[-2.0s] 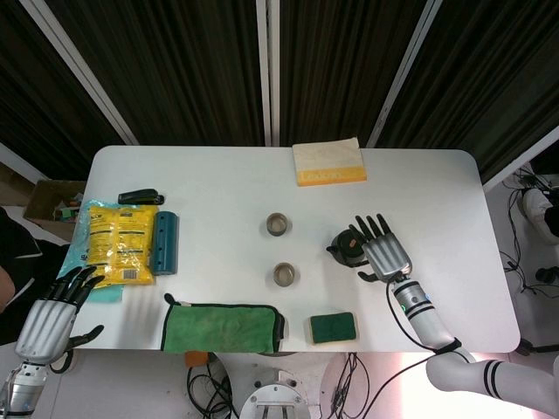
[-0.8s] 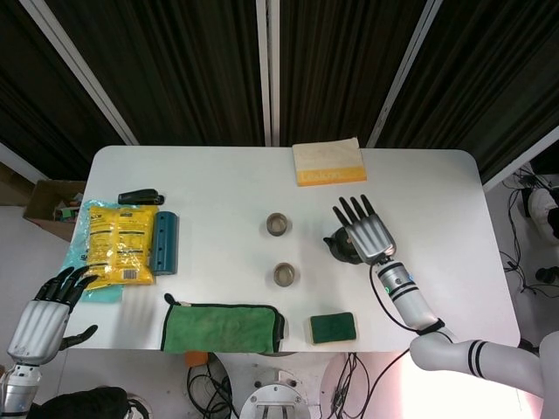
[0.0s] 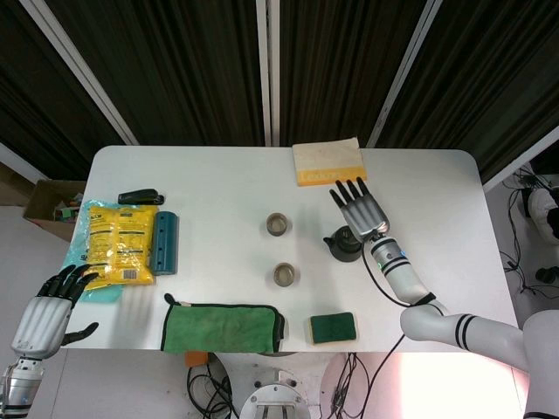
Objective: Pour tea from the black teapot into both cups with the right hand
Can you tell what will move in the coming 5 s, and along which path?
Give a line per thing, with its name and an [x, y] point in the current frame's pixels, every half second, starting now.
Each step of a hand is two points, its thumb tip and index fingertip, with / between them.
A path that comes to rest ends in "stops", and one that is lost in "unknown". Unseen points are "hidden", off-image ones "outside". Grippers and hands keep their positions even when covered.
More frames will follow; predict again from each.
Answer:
right robot hand: [347, 232]/[330, 190] [348, 230]/[328, 187] [352, 245]/[337, 200] [352, 256]/[342, 207] [350, 256]/[342, 210] [348, 258]/[345, 222] [343, 259]/[343, 227] [340, 260]/[342, 228] stops

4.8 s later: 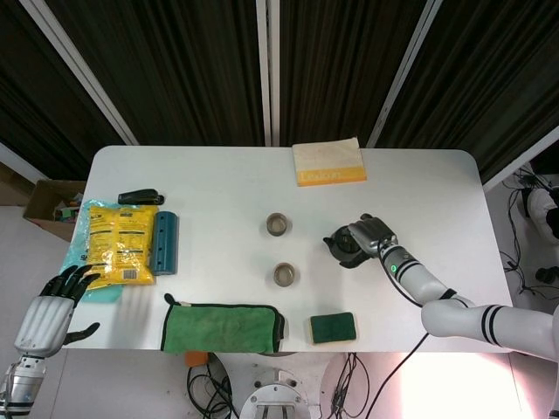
black teapot: [345, 244] [345, 245] [345, 247] [346, 250] [347, 252] [346, 253] [349, 244] [356, 242] stops
right robot hand: [340, 264]/[343, 230] [340, 265]/[344, 231] [341, 263]/[344, 233] [342, 255]/[346, 234] [345, 251]/[347, 234] [350, 249]/[348, 232] [350, 241]/[349, 226] [355, 238]/[352, 223] [358, 235]/[353, 221] stops

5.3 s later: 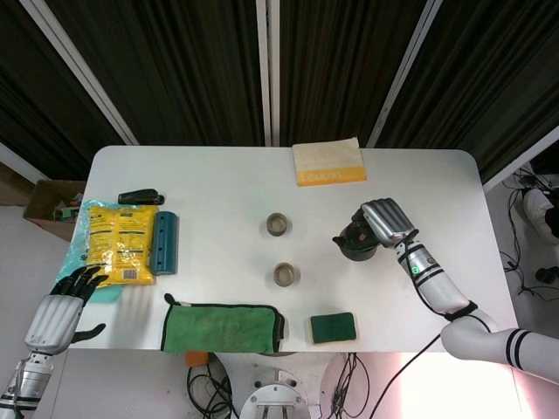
black teapot: [357, 240] [355, 240] [355, 237] [351, 235] [335, 234] [317, 238] [308, 244] [309, 249] [305, 251] stops
left robot hand: [106, 325]/[108, 277] [105, 325]/[107, 277] [106, 326]/[108, 277] [105, 325]/[107, 277] [102, 323]/[104, 275] [99, 322]/[100, 274] [99, 321]/[101, 273] [99, 322]/[100, 274] stops
right robot hand: [360, 233]/[354, 219] [358, 233]/[352, 219] [356, 232]/[351, 219] [353, 230]/[347, 217] [335, 231]/[328, 218] [317, 238]/[307, 225] [308, 245]/[295, 234] [308, 252]/[294, 243] [303, 258]/[289, 248] [300, 261]/[287, 251] [299, 263]/[286, 255]

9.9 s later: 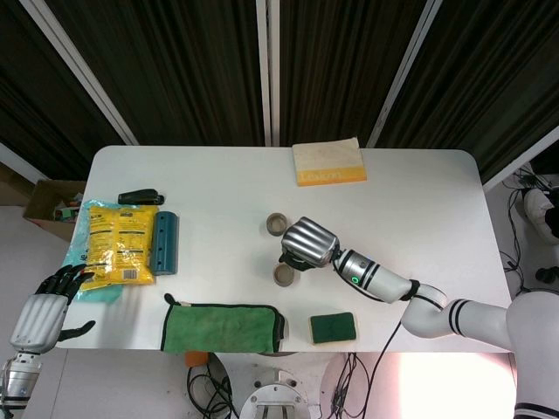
black teapot: [302, 250] [308, 231] [301, 216] [296, 208] [294, 206] [295, 205] [297, 203] stops
right robot hand: [300, 256]/[286, 245] [308, 234]/[293, 223] [300, 220]/[287, 211] [293, 216]/[282, 208] [289, 216]/[278, 209] [287, 217]/[276, 210] stops

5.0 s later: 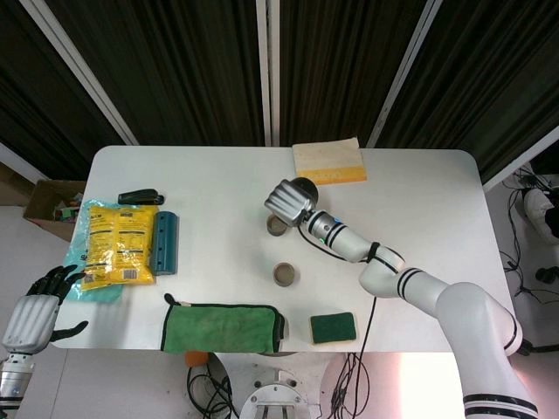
black teapot: [297, 200] [296, 200] [295, 202] [295, 202] [294, 203] [293, 204] [291, 204] [327, 213] [360, 237] [367, 248] [364, 251]
left robot hand: [87, 322]/[86, 274] [86, 319]/[84, 272] [88, 318]/[85, 271] [87, 318]/[84, 271] [86, 318]/[83, 271] [87, 318]/[84, 271] [90, 318]/[87, 271] [95, 318]/[93, 271] stops
right robot hand: [285, 216]/[273, 209] [284, 217]/[273, 210] [283, 219]/[272, 212] [282, 219]/[271, 212] [282, 220]/[270, 213] [284, 216]/[271, 208] [289, 208]/[274, 198] [332, 215]/[325, 197] [369, 240]/[364, 222] [376, 252]/[372, 234] [374, 256]/[369, 237]

